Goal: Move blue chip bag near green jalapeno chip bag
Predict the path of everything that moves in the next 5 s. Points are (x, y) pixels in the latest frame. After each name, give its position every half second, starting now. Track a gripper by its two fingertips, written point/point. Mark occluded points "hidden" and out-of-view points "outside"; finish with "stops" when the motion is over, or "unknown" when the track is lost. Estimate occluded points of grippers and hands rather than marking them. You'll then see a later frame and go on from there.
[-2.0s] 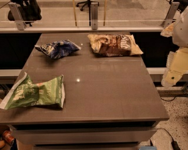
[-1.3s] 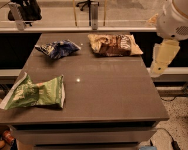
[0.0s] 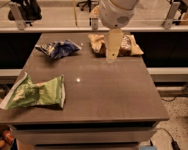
robot gripper: (110, 62)/(90, 15) (101, 63)/(80, 17) (96, 64)/(75, 21) (93, 63)/(73, 20) (88, 60)/(69, 18) (82, 55)/(63, 15) (76, 55)/(57, 17) (72, 57)/(54, 22) (69, 59)/(52, 26) (67, 59)/(52, 32) (64, 54)/(55, 39)

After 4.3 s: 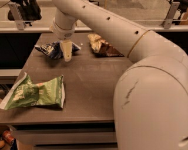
blue chip bag: (58, 49) (57, 49) (57, 49) (60, 46) (63, 43) (62, 39) (58, 37) (52, 36) (43, 41) (35, 51) (31, 59)
robot gripper: (68, 61)/(51, 30) (65, 56)/(54, 37) (62, 51)/(57, 44) (65, 47)/(60, 40) (67, 43)/(63, 35) (67, 39)/(63, 31) (64, 35)/(60, 27) (59, 34)/(54, 26) (53, 38)/(46, 30) (46, 46)/(38, 38) (42, 53)/(34, 45)

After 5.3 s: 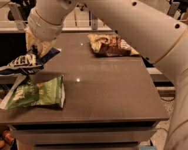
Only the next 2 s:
blue chip bag: (29, 63) (30, 65) (31, 67) (33, 68) (35, 71)
robot gripper: (40, 57)/(32, 49) (41, 60)/(33, 53) (42, 62)/(34, 54) (44, 63)/(33, 54) (46, 66)/(28, 53)

